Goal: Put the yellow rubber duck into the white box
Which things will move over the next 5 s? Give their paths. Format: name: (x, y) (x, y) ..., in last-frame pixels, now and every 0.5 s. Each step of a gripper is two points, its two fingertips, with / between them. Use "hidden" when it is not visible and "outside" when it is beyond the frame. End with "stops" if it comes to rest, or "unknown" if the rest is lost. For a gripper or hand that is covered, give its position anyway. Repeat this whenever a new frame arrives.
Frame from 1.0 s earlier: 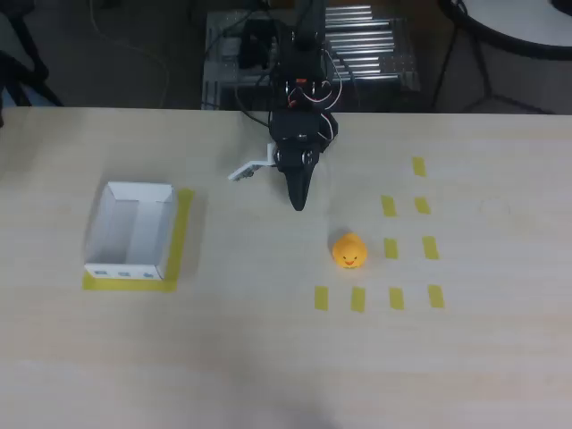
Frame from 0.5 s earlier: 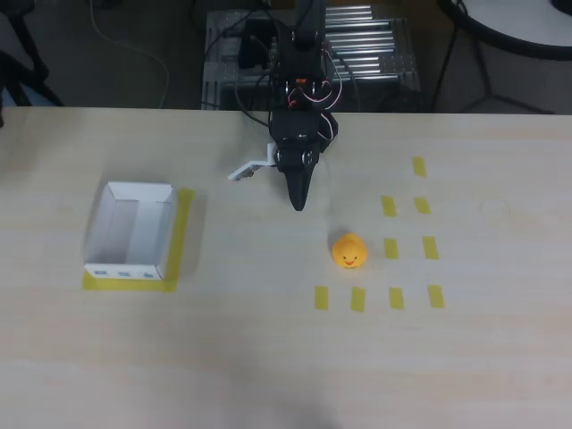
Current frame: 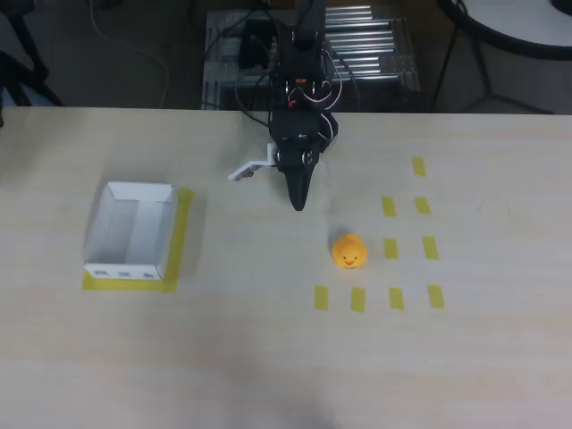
yellow rubber duck: (349, 251) (349, 251) (349, 251) (349, 251) (349, 251) (349, 251) (318, 233) (286, 214) (254, 196) (147, 188) (127, 198)
gripper: (301, 212)/(301, 212) (301, 212)/(301, 212) (301, 212)/(301, 212) (305, 214)/(305, 214) (306, 212)/(322, 228) (337, 227)/(367, 253) (341, 243)/(368, 269) (343, 249)/(350, 256) (257, 202)/(257, 205) (128, 177)/(121, 178) (135, 209)/(129, 214)

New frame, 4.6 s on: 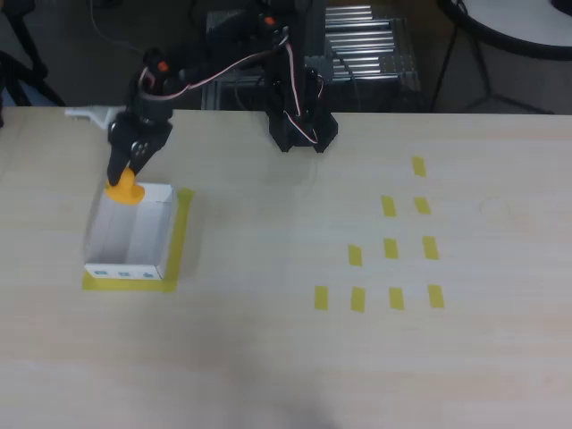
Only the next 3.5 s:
yellow rubber duck: (125, 187) (127, 201) (129, 216) (130, 224) stops
gripper: (125, 184)/(118, 186) (136, 212)/(130, 216) (130, 214)/(116, 226) (133, 186)/(130, 188) (293, 158)/(293, 158) (301, 214)/(301, 214) (301, 214)/(301, 214) unknown

